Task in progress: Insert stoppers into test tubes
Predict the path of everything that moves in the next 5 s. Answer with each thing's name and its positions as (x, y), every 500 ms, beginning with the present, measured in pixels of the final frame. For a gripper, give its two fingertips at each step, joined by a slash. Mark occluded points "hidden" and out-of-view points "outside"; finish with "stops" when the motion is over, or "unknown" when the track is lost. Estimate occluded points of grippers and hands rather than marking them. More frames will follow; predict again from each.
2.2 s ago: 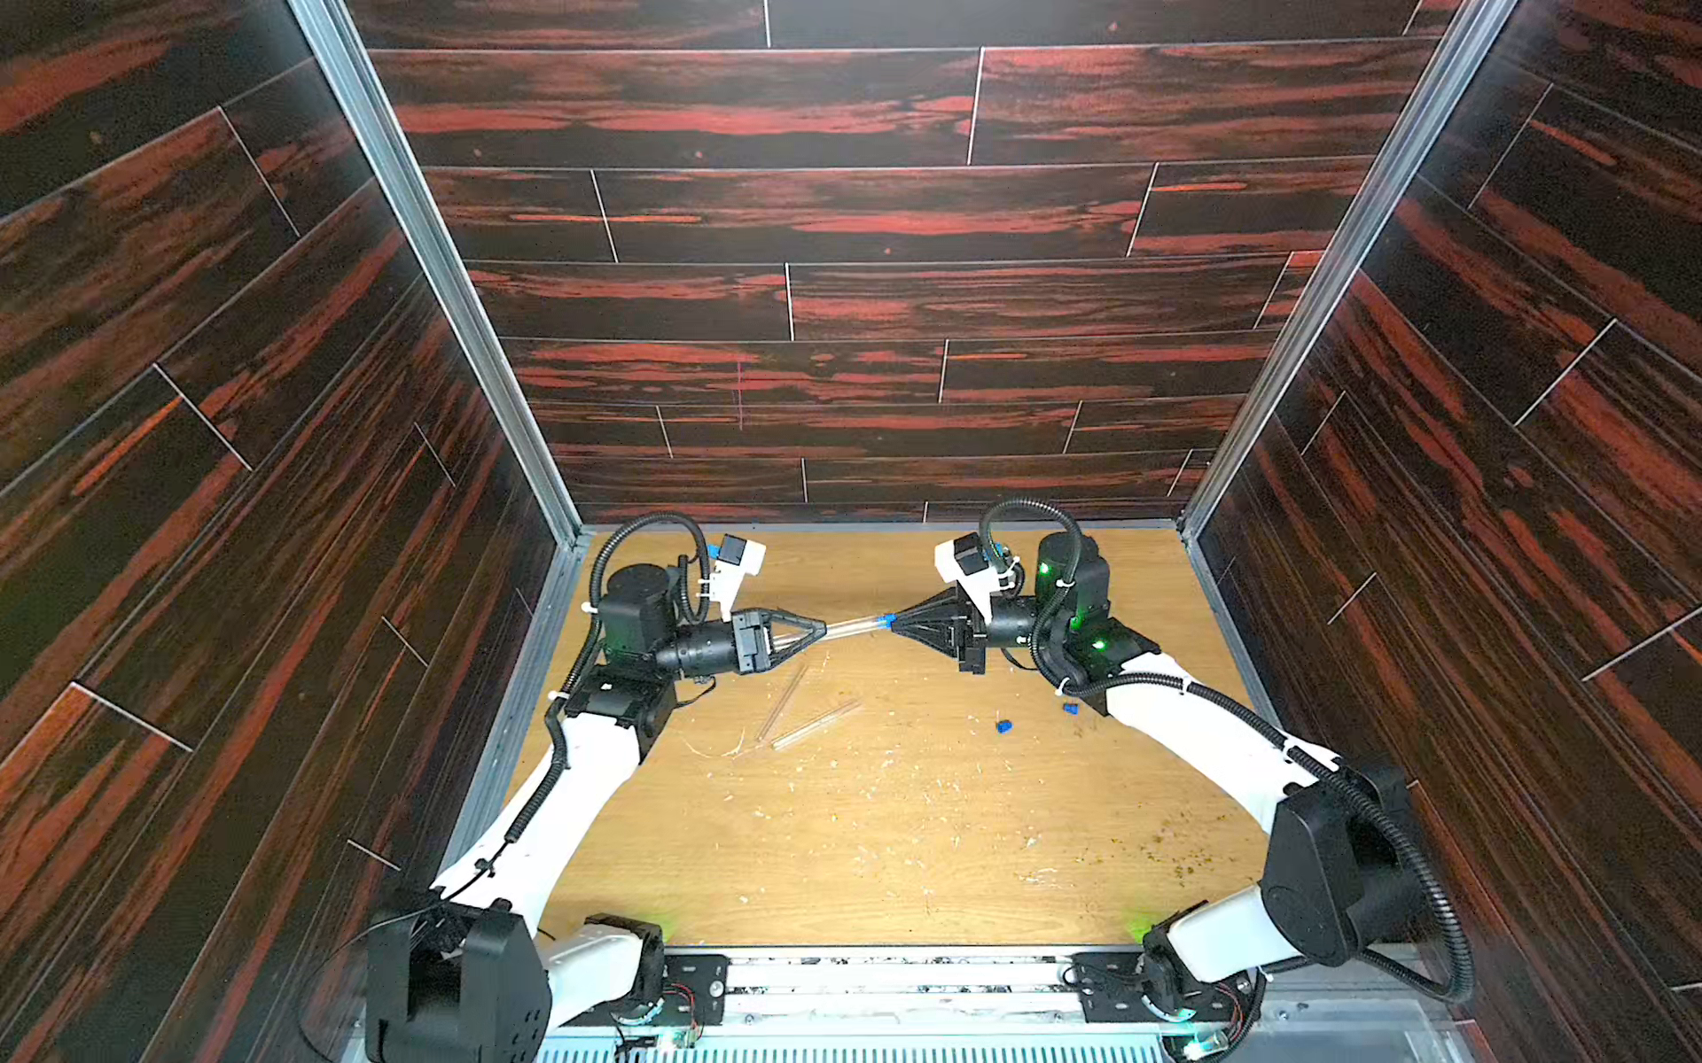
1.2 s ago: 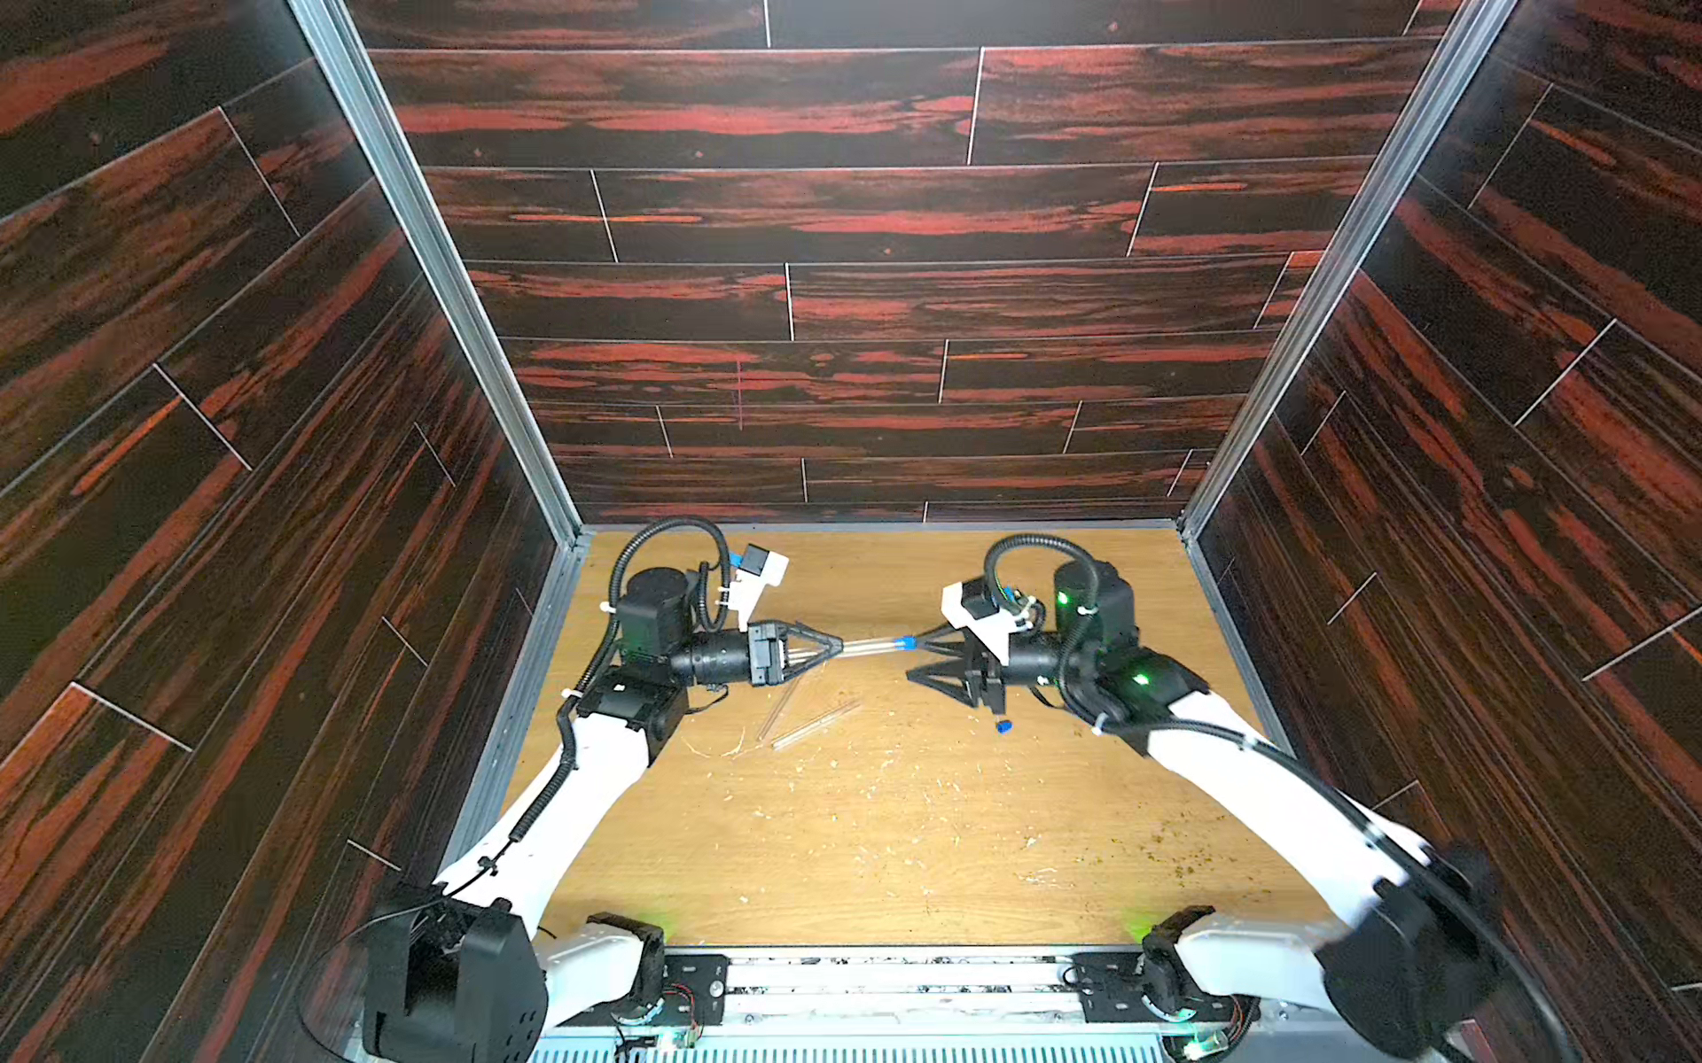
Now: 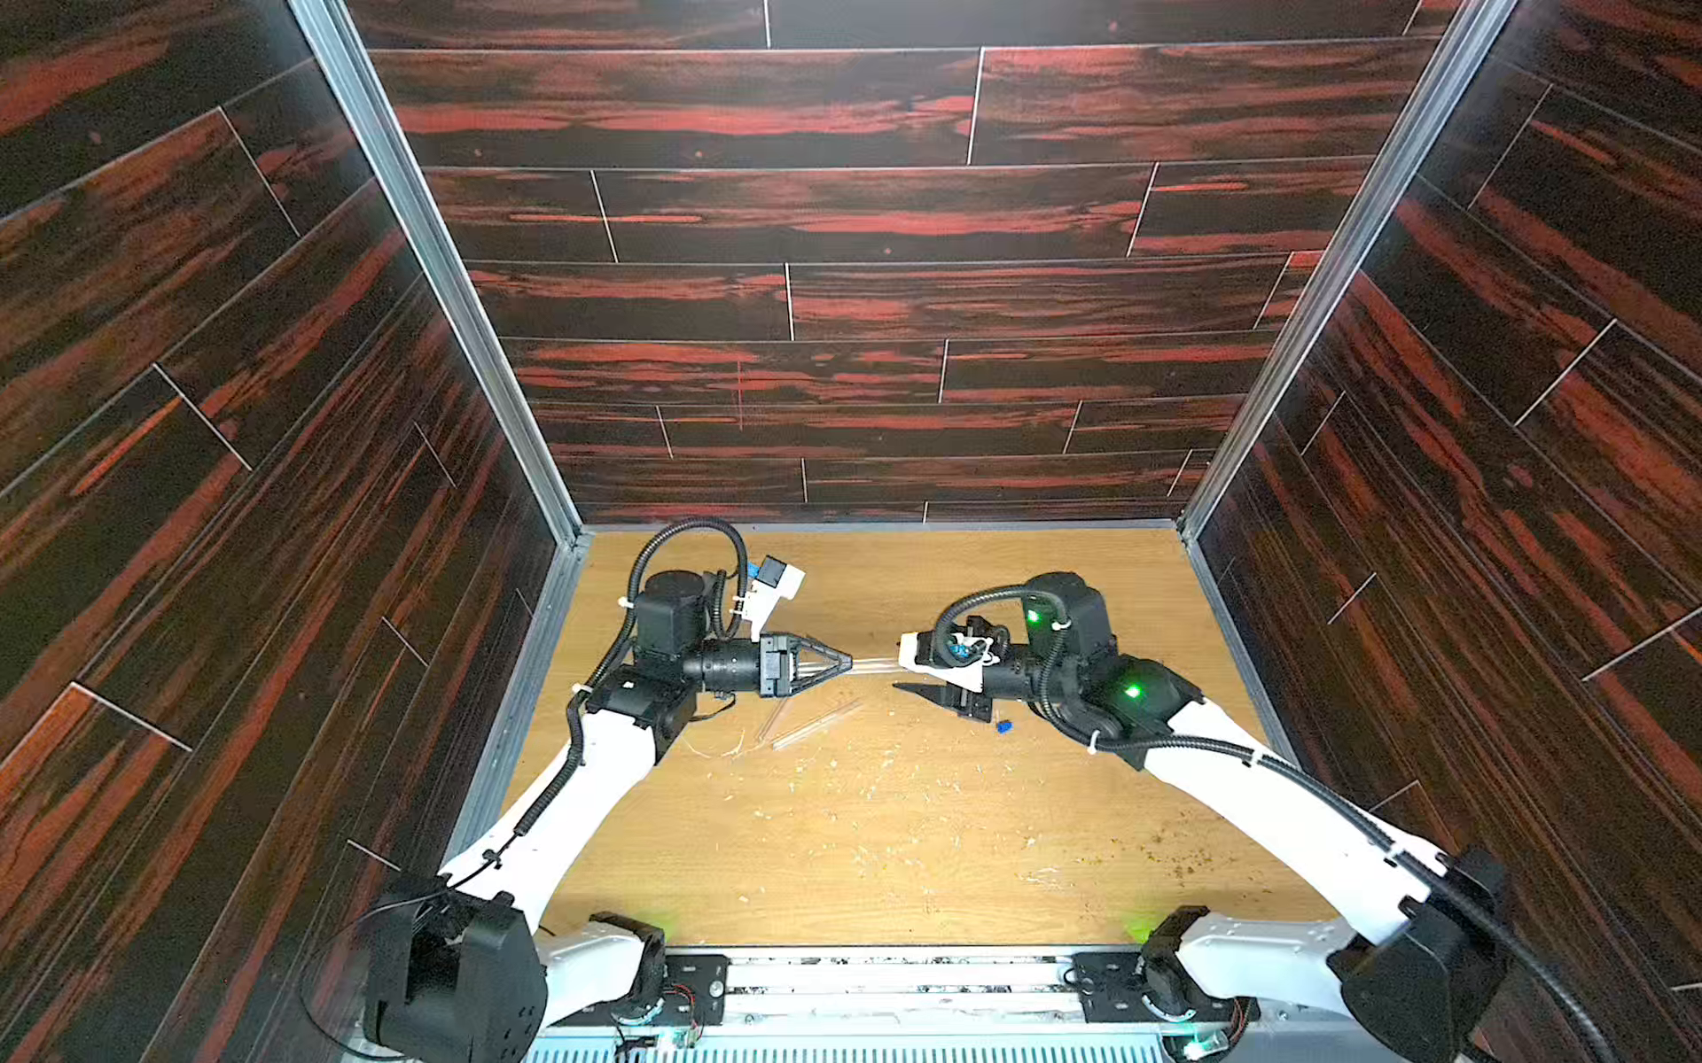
clear test tube: (867, 664) (870, 667) (870, 669) (870, 672) (895, 652) (918, 635) hidden hidden hidden hidden (931, 632)
robot's left gripper: (849, 662)/(851, 662) (850, 663)/(852, 663) (848, 663)/(851, 663) (838, 661)/(854, 666) (758, 634)/(792, 633) (701, 631)/(753, 629) (696, 641)/(750, 641) (693, 644)/(748, 647) stops
robot's right gripper: (896, 683)/(900, 647) (889, 673)/(892, 650) (887, 678)/(888, 666) (889, 682)/(890, 669) (926, 704)/(929, 693) (954, 674)/(961, 668) (953, 648)/(961, 645) (943, 643)/(952, 641) (937, 651)/(945, 649) (935, 655)/(952, 651) (943, 643)/(985, 632)

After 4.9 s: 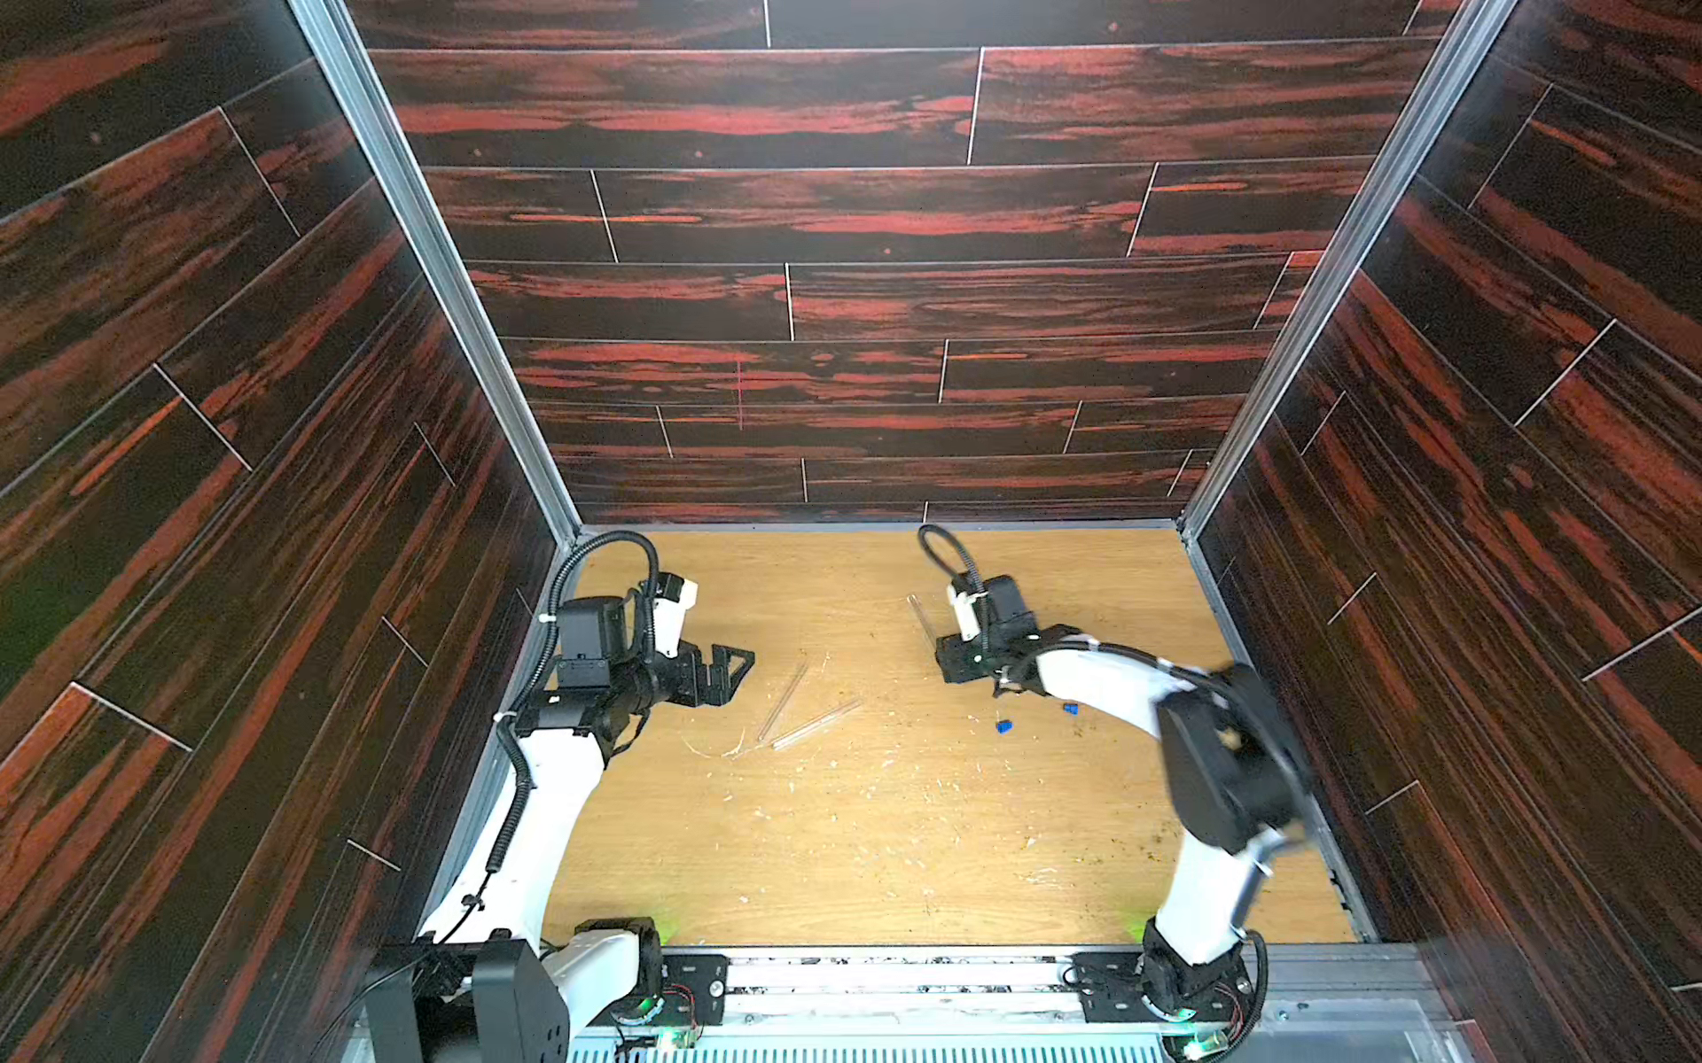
clear test tube: (816, 725) (816, 725) (816, 725) (816, 725) (816, 725) (817, 726) (818, 727) (819, 728) (828, 728) (838, 728) (877, 711)
robot's left gripper: (696, 650)/(750, 658) (714, 657)/(767, 678) (754, 691)/(798, 731) (773, 704)/(809, 748) (789, 701)/(820, 739) (802, 711)/(823, 739) (806, 723)/(819, 740) (811, 731)/(817, 739) (815, 733)/(819, 741) (826, 737)/(829, 744) (860, 712)/(862, 721)
robot's right gripper: (940, 655)/(975, 647) (981, 640)/(1029, 626) (1028, 687)/(1080, 665) (1051, 725)/(1119, 698) stops

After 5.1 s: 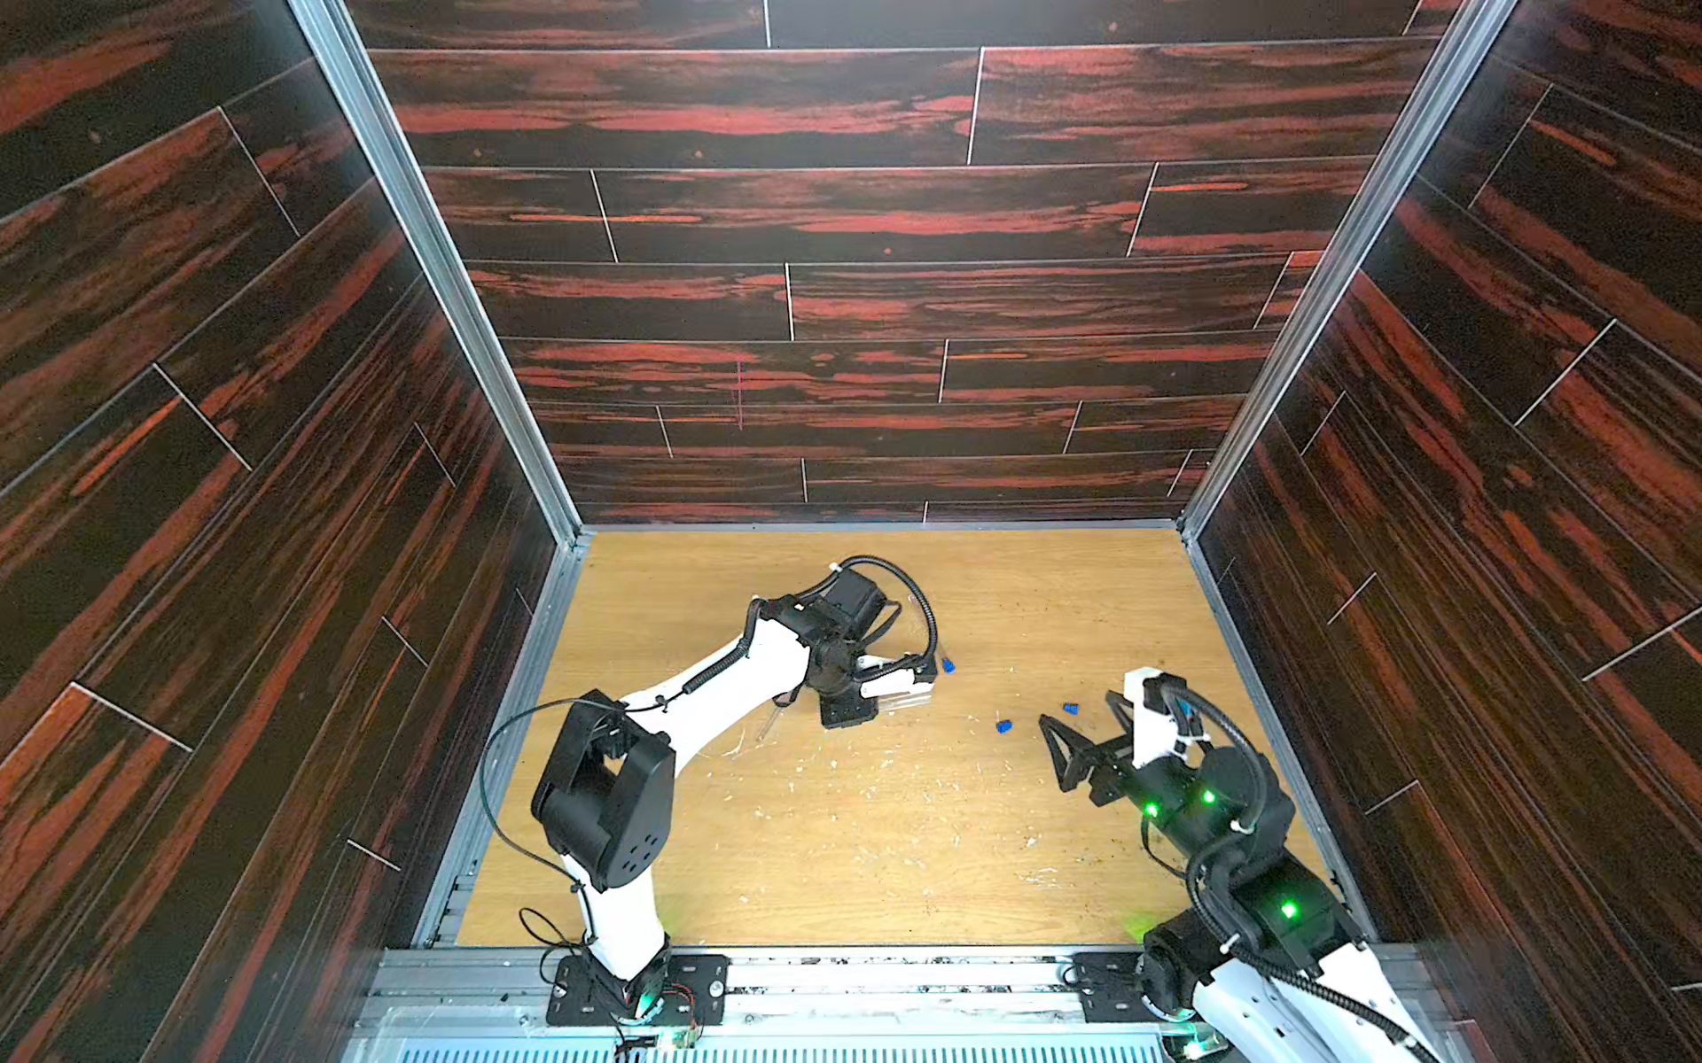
clear test tube: (886, 707) (909, 689) (928, 704) (963, 726) (987, 735) (1000, 739) (1002, 738) (1000, 736) (1000, 733) (989, 720) (975, 710)
robot's left gripper: (869, 706)/(869, 716) (900, 683)/(899, 694) (926, 681)/(923, 691) (969, 698)/(966, 710) (985, 710)/(982, 721) (997, 714)/(994, 725) (995, 714)/(991, 724) (997, 709)/(993, 720) (1001, 682)/(986, 733) (908, 625)/(920, 679) (840, 602)/(873, 616)
robot's right gripper: (1042, 718)/(1104, 696) (1012, 729)/(1051, 717) (1020, 717)/(1034, 722) (1024, 714)/(1036, 720) (1023, 719)/(1030, 722) (1022, 720)/(1025, 722) (1020, 721)/(1025, 723) stops

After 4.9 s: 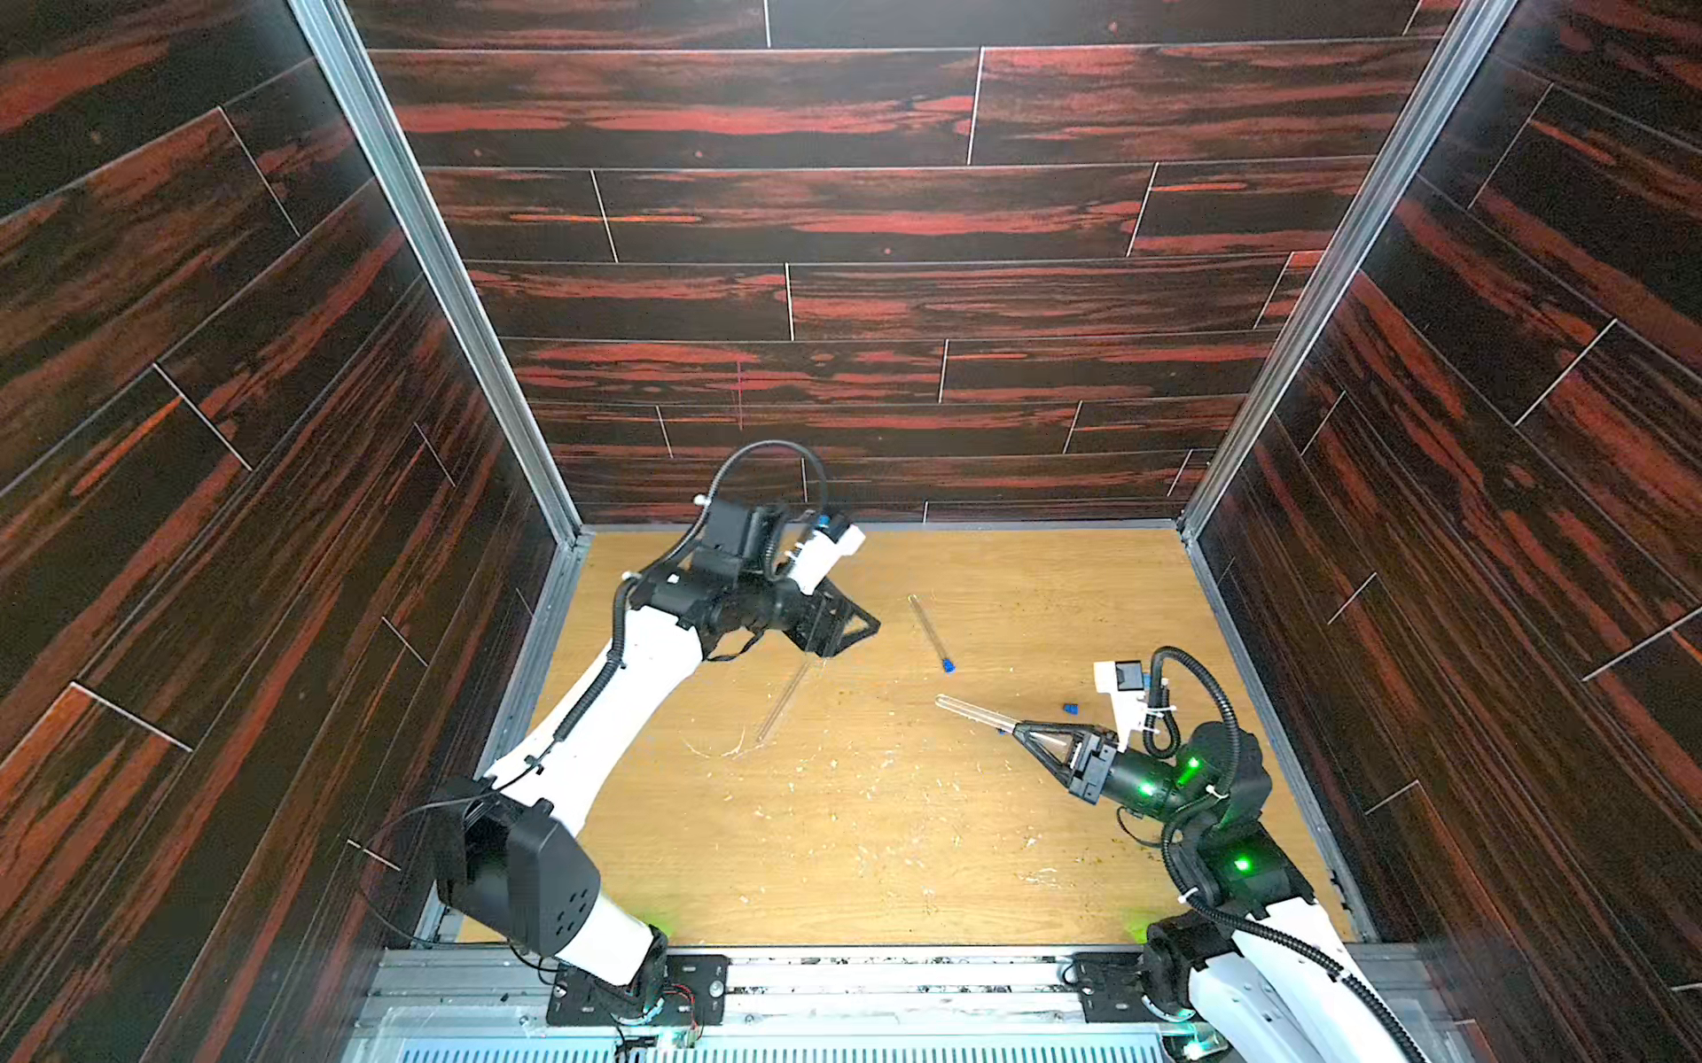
clear test tube: (984, 715) (949, 697) (914, 667) (882, 645) (862, 646) (856, 653) stops
robot's left gripper: (847, 602)/(878, 628) (828, 594)/(856, 601) (821, 625)/(842, 632) (836, 637)/(852, 645) (856, 659)/(868, 667) (858, 659)/(869, 665) (856, 654)/(868, 660) stops
robot's right gripper: (1015, 729)/(1016, 728) (994, 723)/(995, 722) (945, 671)/(944, 672) (911, 643)/(910, 644) (887, 644)/(886, 645) (883, 648)/(882, 650) (879, 659)/(878, 660) stops

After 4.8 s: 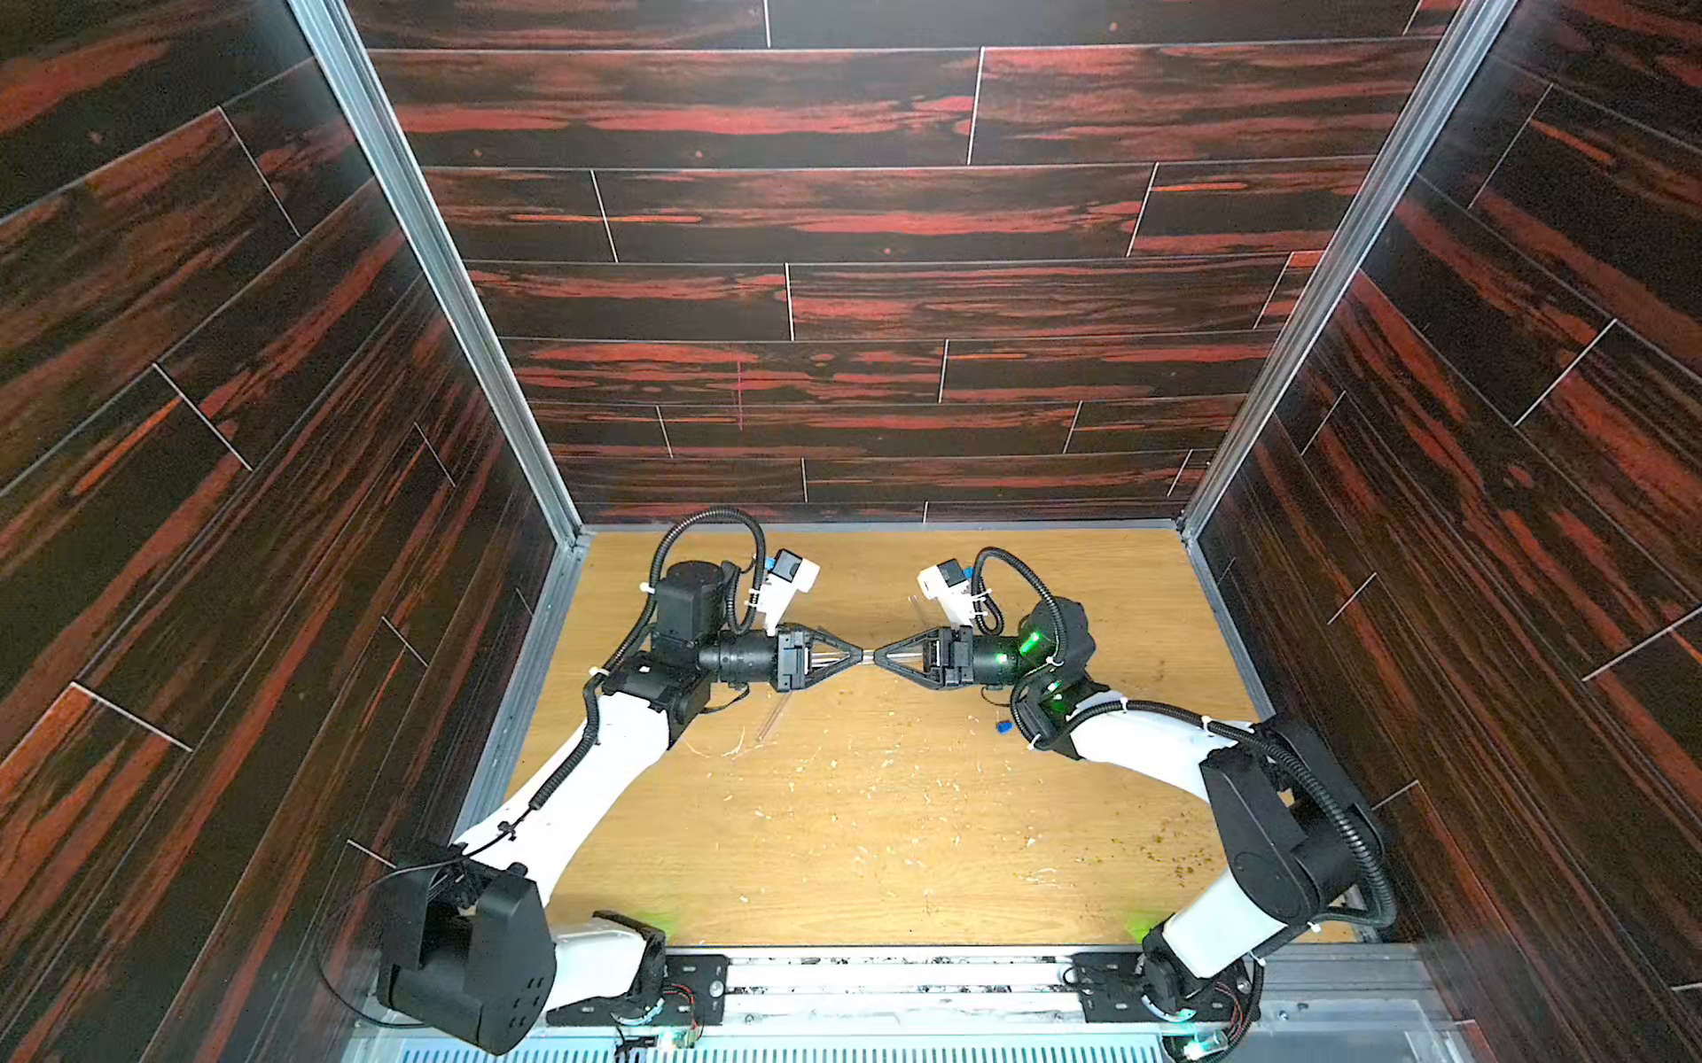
clear test tube: (848, 654) (837, 639) (816, 628) stops
robot's left gripper: (859, 653)/(862, 655) (832, 638)/(836, 639) (792, 624)/(796, 624) stops
robot's right gripper: (875, 656)/(874, 657) (900, 648)/(905, 653) (960, 665)/(990, 672) (1007, 710)/(1044, 719) (1014, 721)/(1048, 733) (1001, 705)/(1031, 716) (999, 709)/(1023, 719) (1003, 724)/(1024, 732) stops

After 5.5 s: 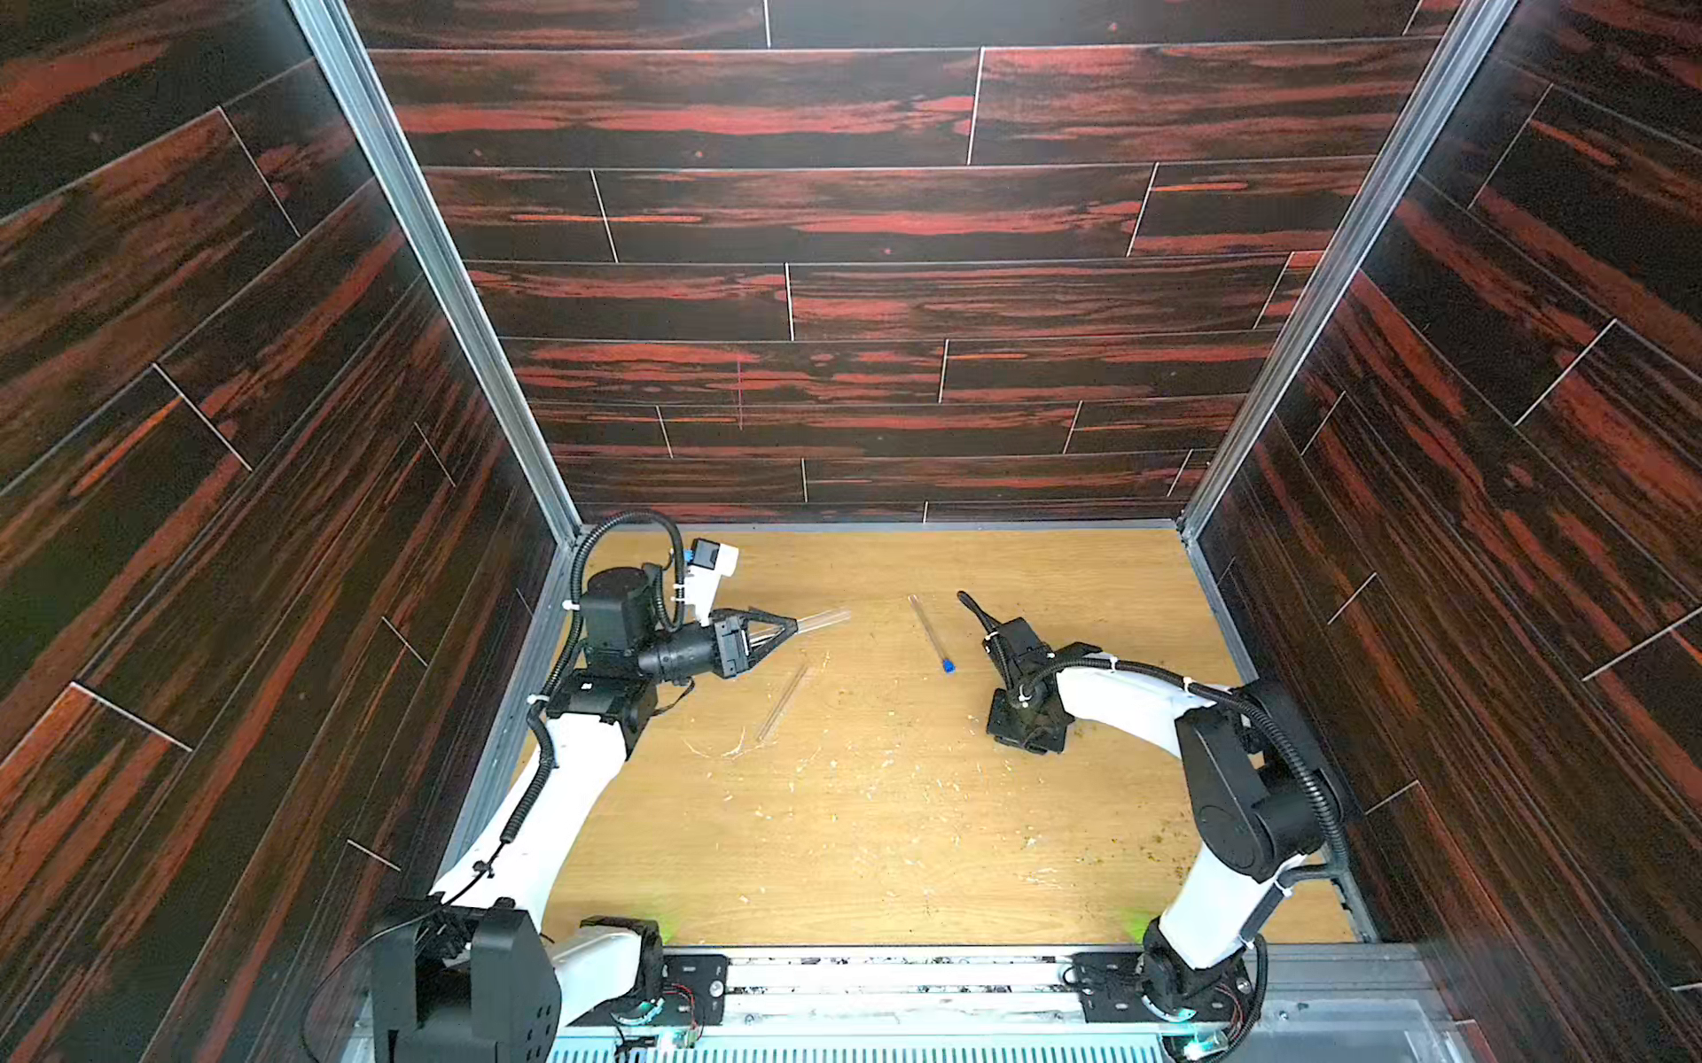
clear test tube: (806, 625) (804, 624) (802, 623) (800, 622) (800, 622) (800, 622) (800, 622) (800, 622) (819, 648) (837, 669) (848, 675)
robot's left gripper: (789, 623)/(794, 624) (789, 623)/(794, 624) (785, 621)/(789, 622) (782, 620)/(787, 621) (782, 620)/(787, 621) (782, 622)/(787, 623) (781, 622)/(785, 623) (781, 622)/(785, 622) (788, 630)/(793, 631) (822, 664)/(826, 665) (840, 677)/(844, 679)
robot's right gripper: (1009, 737)/(1024, 742) (1002, 745)/(1028, 749) (997, 731)/(1025, 725) (999, 733)/(1023, 731) (1006, 734)/(1027, 733) (1008, 735)/(1024, 733) (1008, 735)/(1021, 733) (1011, 735)/(1020, 734) (999, 691)/(1007, 688) (966, 677)/(972, 669) (924, 698)/(926, 687)

